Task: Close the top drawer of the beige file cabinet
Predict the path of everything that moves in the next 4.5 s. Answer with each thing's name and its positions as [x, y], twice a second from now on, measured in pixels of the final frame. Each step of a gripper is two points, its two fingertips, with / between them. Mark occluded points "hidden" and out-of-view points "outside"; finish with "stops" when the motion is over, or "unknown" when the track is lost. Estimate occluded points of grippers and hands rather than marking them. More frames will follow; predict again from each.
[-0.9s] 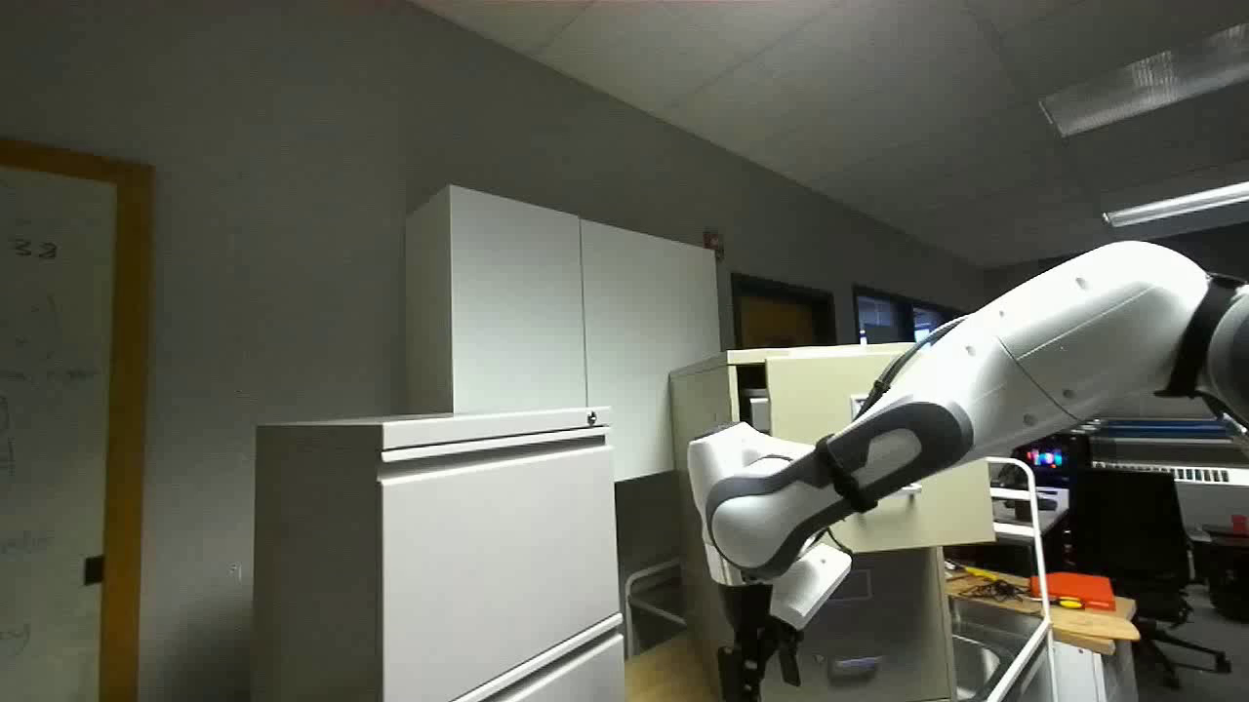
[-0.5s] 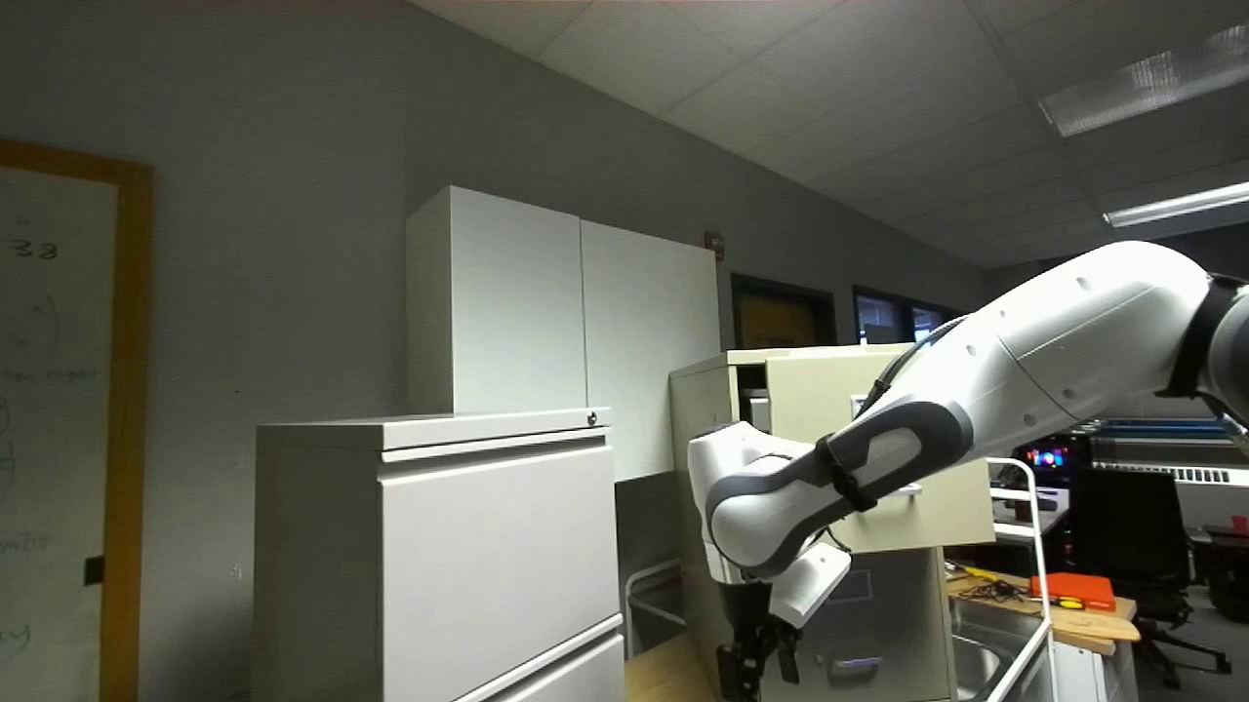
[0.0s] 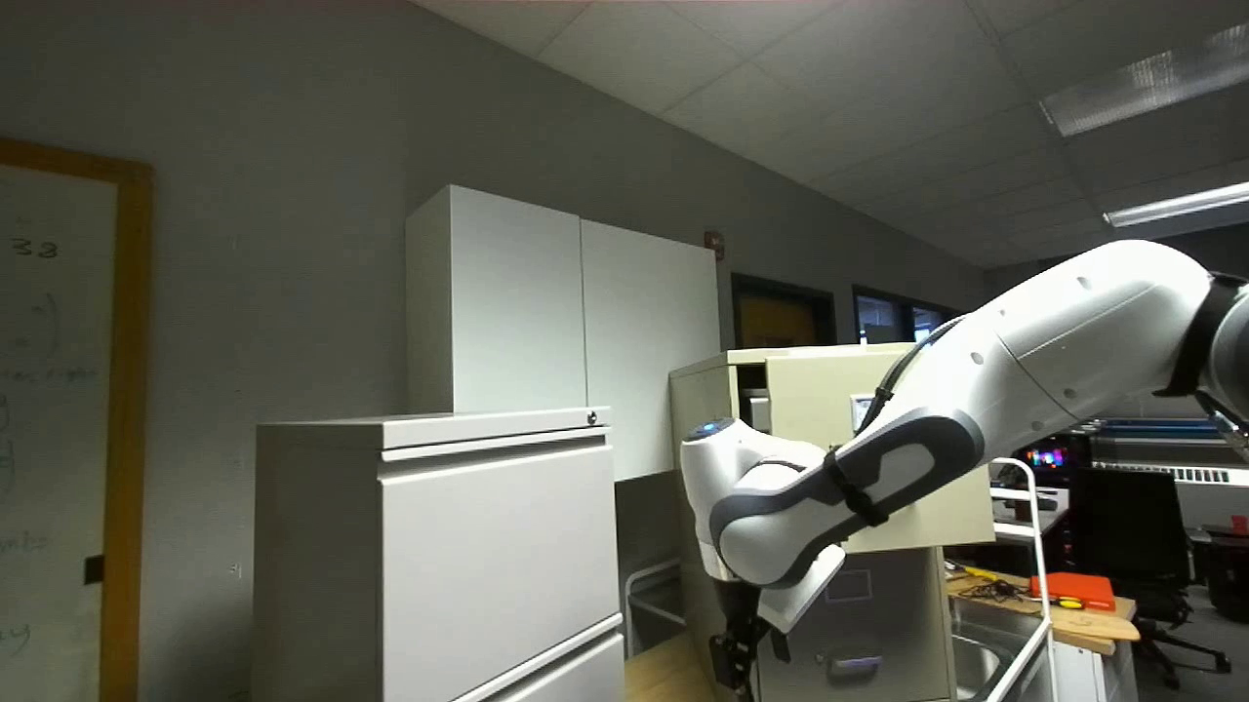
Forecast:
beige file cabinet drawer: [870, 449] [870, 449] [870, 449] [870, 448] [866, 448] [861, 447] [851, 445] [839, 443] stops
gripper: [779, 657]/[744, 698] [746, 616]/[731, 631] [759, 566]/[759, 566] [811, 540]/[811, 540] [820, 501]/[819, 501] [806, 492]/[805, 492] [799, 500]/[799, 500] [795, 510]/[794, 510] stops

